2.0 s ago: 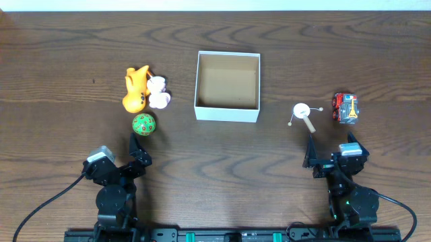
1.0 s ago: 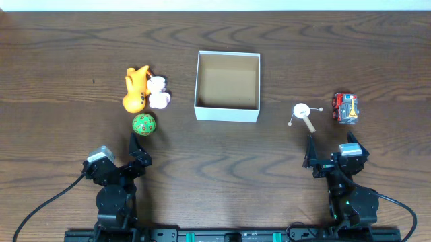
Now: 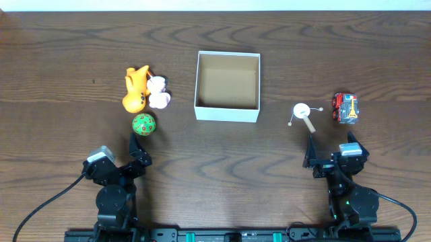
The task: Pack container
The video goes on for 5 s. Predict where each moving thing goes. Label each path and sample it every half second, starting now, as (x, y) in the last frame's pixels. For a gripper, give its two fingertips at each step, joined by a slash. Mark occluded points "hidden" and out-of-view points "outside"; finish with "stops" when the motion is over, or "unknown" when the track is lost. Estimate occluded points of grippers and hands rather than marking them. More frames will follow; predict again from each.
robot's right gripper: (309, 136)/(347, 133) (309, 136)/(347, 133) (309, 136)/(347, 133) (309, 136)/(347, 133) (309, 136)/(347, 133) (309, 136)/(347, 133) (325, 125)/(361, 127) (347, 55)/(393, 61) (363, 57)/(405, 63) (355, 72)/(395, 77) (338, 92)/(372, 94)

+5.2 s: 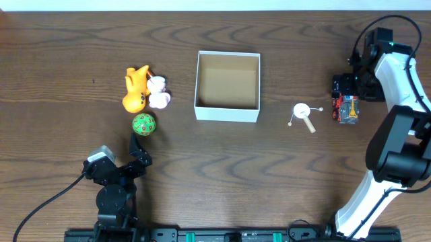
red and grey toy truck: (345, 108) (345, 108) (345, 108) (342, 101) (291, 60) (237, 36) (230, 66) (237, 77) (241, 81) (242, 79) (243, 77)
robot's right gripper: (335, 97)/(367, 100) (333, 93)/(364, 97) (331, 103)/(356, 108) (332, 96)/(349, 100) (296, 25)/(313, 29) (216, 30)/(234, 28) (218, 57)/(236, 56) (230, 76)/(248, 78) (233, 73)/(250, 75) (236, 71)/(253, 73) (233, 68)/(253, 70)

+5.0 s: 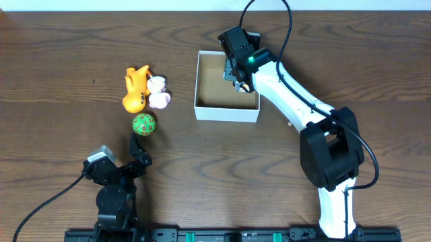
red and grey toy truck: (243, 77) (243, 80) (242, 87) (239, 94) (239, 96) (240, 95) (239, 95) (242, 95) (244, 95) (246, 95) (248, 95)
robot's right gripper: (233, 68)/(253, 70) (231, 68)/(250, 71) (231, 77)/(250, 80) (228, 77)/(253, 81) (226, 71)/(247, 74) (223, 78)/(231, 78) (219, 94)/(227, 94) (226, 90)/(233, 90) (229, 81)/(234, 81) (229, 95)/(233, 95) (230, 95)/(237, 95)

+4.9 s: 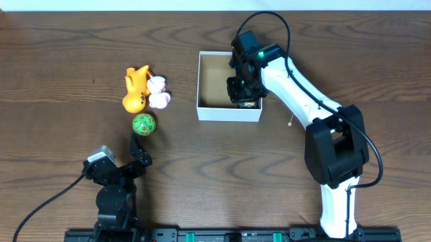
robot's right gripper: (232, 99)/(239, 99) (219, 67)/(226, 66) (287, 79)/(298, 82) (309, 91)/(325, 90) (306, 106)/(317, 105) (307, 127)/(319, 126) (306, 121)/(314, 120) (305, 111)/(307, 111) (295, 72)/(303, 71) (293, 116)/(309, 114) (292, 123)/(310, 121)

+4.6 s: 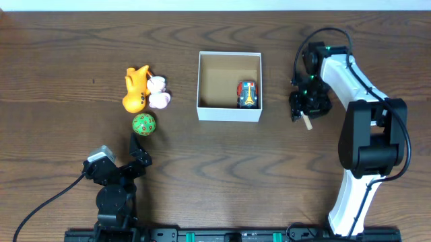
white rattle drum with wooden handle: (304, 112) (303, 112) (292, 93) (274, 61) (256, 30) (238, 39) (237, 49) (237, 67) (234, 83) stops
robot's right gripper: (293, 121)/(309, 119) (294, 121)/(309, 120) (301, 120)/(302, 120) (298, 78)/(300, 78) (252, 41)/(253, 40) (238, 48)/(239, 47) (242, 60)/(242, 59) (244, 68)/(246, 60) (239, 58)/(245, 42) (292, 32)/(316, 20) (321, 40)/(355, 29)

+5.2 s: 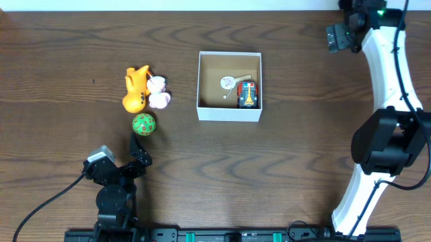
orange toy animal: (136, 89) (136, 89) (136, 89) (136, 89) (136, 89) (136, 89) (136, 89) (136, 89) (134, 87) (128, 70) (136, 27)
robot's left gripper: (102, 148)/(133, 135) (102, 148)/(133, 135) (102, 148)/(133, 135) (94, 143)/(127, 128) (88, 63)/(129, 57) (112, 75)/(145, 75) (111, 81)/(143, 80) (114, 92)/(144, 89) (125, 97)/(143, 94) (116, 72)/(125, 70) (133, 21)/(138, 21)

